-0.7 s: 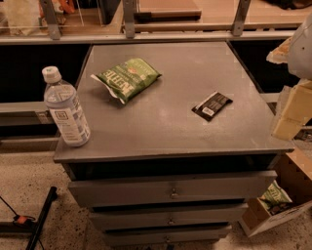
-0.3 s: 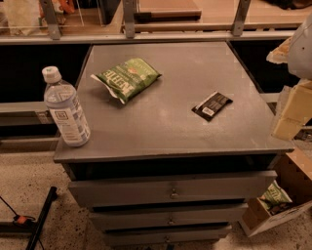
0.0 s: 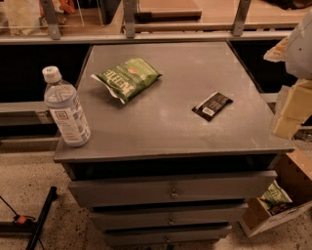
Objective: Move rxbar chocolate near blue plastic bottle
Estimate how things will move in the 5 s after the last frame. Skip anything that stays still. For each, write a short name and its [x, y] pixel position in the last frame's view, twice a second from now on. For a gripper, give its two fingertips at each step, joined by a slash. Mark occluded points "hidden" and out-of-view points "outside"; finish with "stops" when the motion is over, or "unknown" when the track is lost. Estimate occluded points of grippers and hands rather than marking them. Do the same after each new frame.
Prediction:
black rxbar chocolate bar: [212, 106] [213, 106] [214, 106] [213, 106] [212, 106] [211, 107] [208, 107] [205, 105] [202, 96] [196, 85] [183, 92]
robot gripper: [264, 58]/[277, 137] [239, 55]/[263, 123] [220, 59]/[251, 116] [210, 67]/[243, 115] [207, 77]/[240, 116] [211, 89]/[235, 115] [212, 93]/[227, 111] [210, 93]/[221, 107] [208, 85]/[219, 100] [204, 75]/[214, 91] [193, 82]/[202, 98]

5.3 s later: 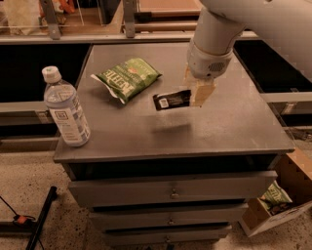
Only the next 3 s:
black rxbar chocolate bar: [175, 100] [160, 106] [146, 112] [135, 114] [131, 119] [129, 125] [128, 132]
robot gripper: [185, 89]/[194, 105] [172, 95]/[179, 112] [158, 101]/[165, 118] [148, 102]/[155, 119] [141, 99]/[152, 123] [137, 94]/[151, 128] [133, 88]/[151, 134]

